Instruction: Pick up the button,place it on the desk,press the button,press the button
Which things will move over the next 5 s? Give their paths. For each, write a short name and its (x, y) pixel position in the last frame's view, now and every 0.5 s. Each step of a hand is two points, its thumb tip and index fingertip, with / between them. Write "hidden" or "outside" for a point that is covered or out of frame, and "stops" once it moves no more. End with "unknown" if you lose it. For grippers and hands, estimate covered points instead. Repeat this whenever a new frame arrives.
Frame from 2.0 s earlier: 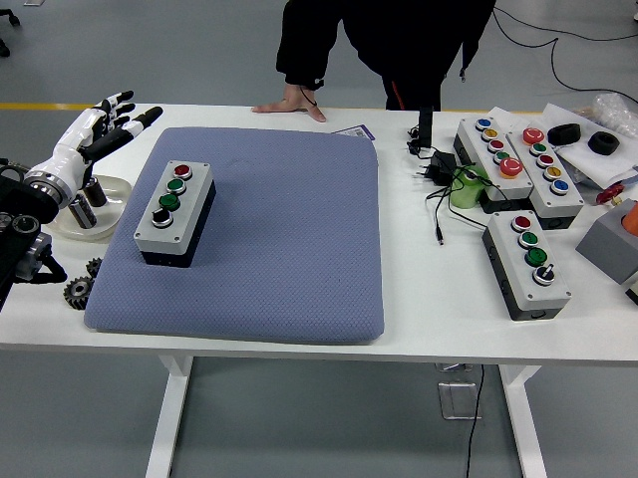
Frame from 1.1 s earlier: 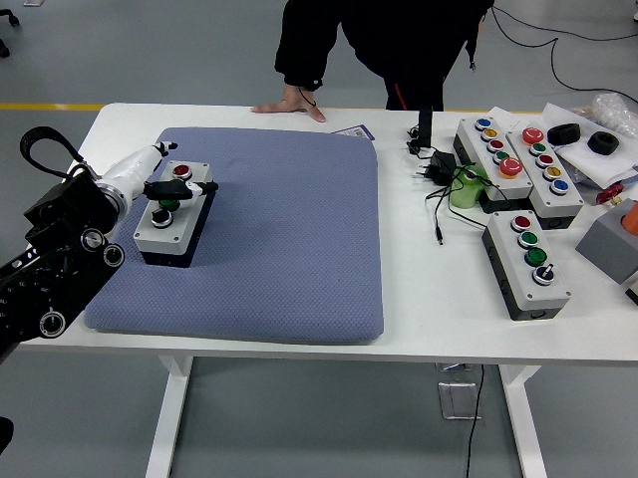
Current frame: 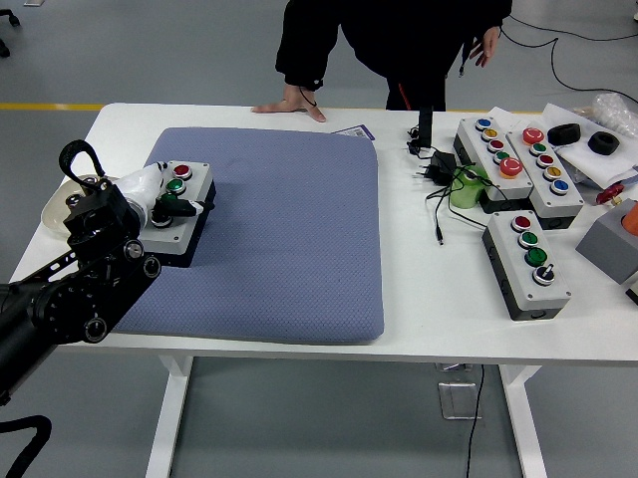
grey four-button control box: (175, 213) (169, 213) (166, 214) (163, 212) (207, 200) (252, 223) (254, 242) (247, 249) stops
white and black robot hand: (213, 206)/(165, 165) (209, 214)/(162, 169) (208, 223)/(161, 174) (193, 228)/(156, 173) (227, 217)/(213, 157) (262, 249)/(280, 185) (262, 269)/(292, 208) (258, 273)/(288, 207) (267, 271)/(293, 199) (273, 231)/(295, 143) (252, 234)/(286, 185)
human hand on the right: (472, 47)/(482, 67) (477, 52)/(485, 71) (477, 52)/(488, 70) (473, 49)/(485, 67) (468, 47)/(480, 64) (465, 44)/(477, 61) (464, 43)/(476, 61) (464, 43)/(476, 61) (465, 45)/(476, 63) (475, 59)/(485, 78) (489, 88)/(497, 104)

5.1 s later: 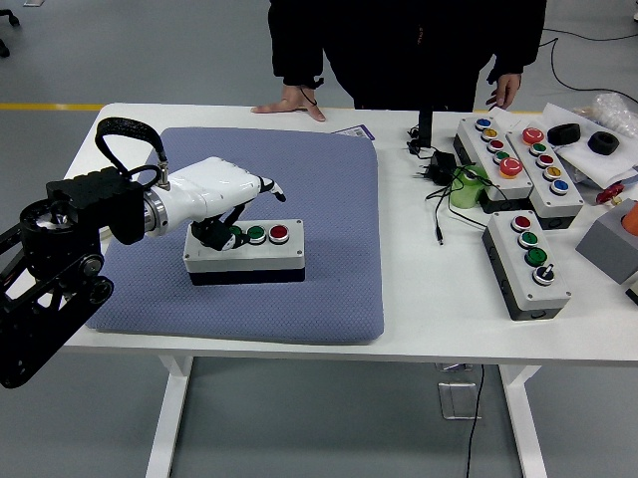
white and black robot hand: (247, 238)/(284, 199) (246, 249)/(277, 222) (249, 258)/(278, 230) (252, 262)/(281, 234) (245, 258)/(273, 230) (234, 254)/(262, 228) (228, 261)/(256, 236) (229, 223)/(247, 189) (182, 138)/(183, 108) (80, 78)/(93, 85) (50, 70)/(83, 84)
human hand on the left: (324, 121)/(253, 110) (324, 121)/(253, 110) (329, 116)/(284, 111) (345, 98)/(305, 100) (352, 92)/(316, 99) (354, 112)/(314, 118) (359, 109)/(319, 118) (360, 109)/(320, 118) (350, 96)/(318, 114) (325, 62)/(318, 94) (292, 53)/(290, 69)
human hand on the right: (491, 94)/(499, 110) (524, 108)/(534, 116) (547, 107)/(561, 116) (561, 110)/(574, 117) (556, 108)/(568, 117) (543, 108)/(555, 116) (533, 111)/(548, 117) (527, 112)/(542, 116) (505, 82)/(514, 95) (416, 75)/(420, 105) (321, 173)/(318, 224)

